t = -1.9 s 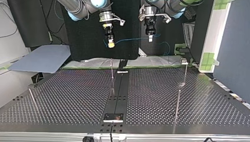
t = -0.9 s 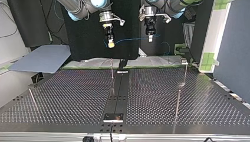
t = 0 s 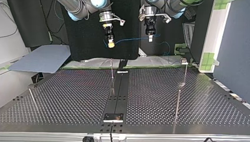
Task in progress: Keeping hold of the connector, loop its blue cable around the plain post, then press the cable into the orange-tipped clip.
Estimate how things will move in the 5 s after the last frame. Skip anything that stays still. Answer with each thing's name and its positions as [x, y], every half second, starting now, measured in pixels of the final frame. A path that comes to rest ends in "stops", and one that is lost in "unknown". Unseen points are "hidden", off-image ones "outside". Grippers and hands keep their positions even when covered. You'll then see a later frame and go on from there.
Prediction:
blue cable with connector: [132, 39] [132, 39] [132, 39] [132, 39] [132, 39] [134, 37] [134, 35] [134, 33] [136, 33] [138, 42] [138, 56]
robot's left gripper: [150, 41] [150, 41] [150, 41] [150, 41] [150, 41] [150, 41] [151, 37] [148, 33] [147, 34] [149, 43] [154, 56]
robot's right gripper: [112, 45] [112, 45] [112, 45] [112, 45] [112, 45] [113, 41] [113, 40] [113, 40] [116, 40] [118, 50] [113, 64]

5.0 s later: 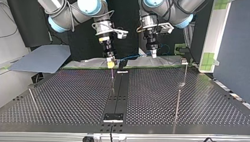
blue cable with connector: [138, 56] [140, 69] [146, 78] [153, 85] [159, 93] [157, 94] [158, 96] [158, 99] [159, 98] [160, 91] [160, 86]
robot's left gripper: [154, 56] [166, 74] [193, 93] [221, 113] [221, 110] [199, 103] [200, 107] [189, 104] [190, 102] [181, 98] [179, 96]
robot's right gripper: [113, 64] [102, 74] [100, 75] [99, 80] [97, 87] [101, 92] [103, 92] [106, 89] [114, 78] [118, 68] [123, 59]

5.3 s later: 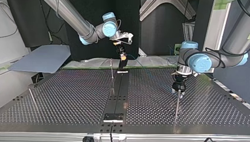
blue cable with connector: [160, 85] [159, 82] [158, 82] [158, 82] [157, 83] [156, 83] [155, 82] [155, 82] [154, 82] stops
robot's left gripper: [178, 95] [177, 95] [176, 95] [176, 93] [176, 93] [176, 93] [176, 93] [175, 91] [176, 90] [176, 89] [179, 82]
robot's right gripper: [124, 57] [121, 56] [118, 59] [118, 57] [116, 52] [110, 45] [108, 44] [106, 46] [102, 47] [104, 42] [104, 43]

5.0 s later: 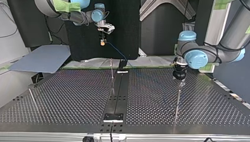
robot's left gripper: [179, 82] [177, 76] [177, 69] [177, 66] [186, 69] [202, 73] [189, 77] [180, 80] [183, 94] [195, 106] [188, 98]

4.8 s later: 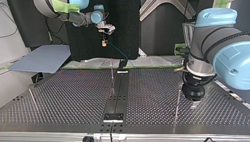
robot's left gripper: [191, 102] [186, 94] [188, 93] [193, 91] [192, 92] [173, 96] [157, 91] [153, 88] [159, 91] [158, 88] [160, 89]

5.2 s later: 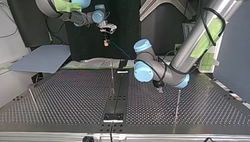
robot's left gripper: [162, 89] [161, 85] [156, 82] [155, 79] [154, 78] [152, 78] [150, 78] [143, 73] [137, 64] [133, 58] [127, 55]

